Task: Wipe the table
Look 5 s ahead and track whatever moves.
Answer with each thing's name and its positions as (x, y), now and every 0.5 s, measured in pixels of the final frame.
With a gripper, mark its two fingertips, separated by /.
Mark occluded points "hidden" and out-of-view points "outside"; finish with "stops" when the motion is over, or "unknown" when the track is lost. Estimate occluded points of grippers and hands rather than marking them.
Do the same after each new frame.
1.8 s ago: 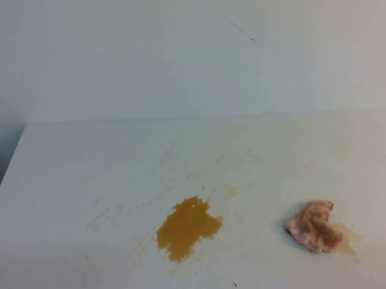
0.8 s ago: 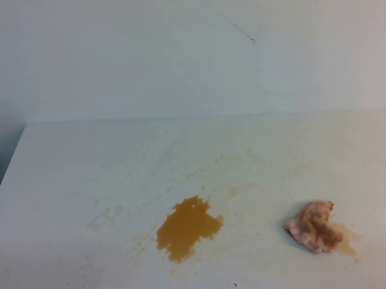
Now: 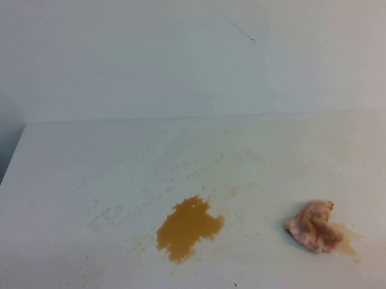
stained pink cloth: (314, 227) (314, 227) (314, 227) (314, 227) (314, 227) (314, 227) (314, 227) (314, 227) (313, 229) (311, 226) (223, 211)
black robot gripper: outside outside outside outside outside outside (384, 179)/(381, 167) (334, 202)/(328, 184) (315, 218)/(305, 199) (314, 219)/(301, 204) (227, 203)/(221, 188)

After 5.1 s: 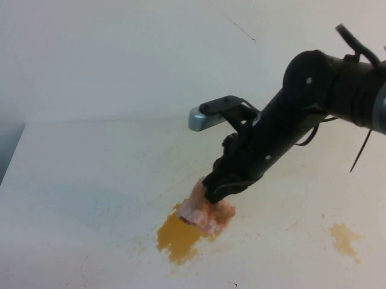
stained pink cloth: (206, 208) (174, 256) (206, 225) (218, 207) (153, 231) (179, 214) (236, 181) (263, 169) (269, 176) (272, 187) (274, 196)
black robot gripper: (210, 200)/(204, 184) (177, 252)/(167, 249) (198, 225)/(192, 220) (208, 200)/(201, 194) (145, 223)/(138, 217) (175, 207)/(167, 201) (237, 173)/(223, 165) (264, 164)/(254, 157) (304, 148)/(296, 140) (349, 128)/(344, 119) (385, 113)/(381, 103)

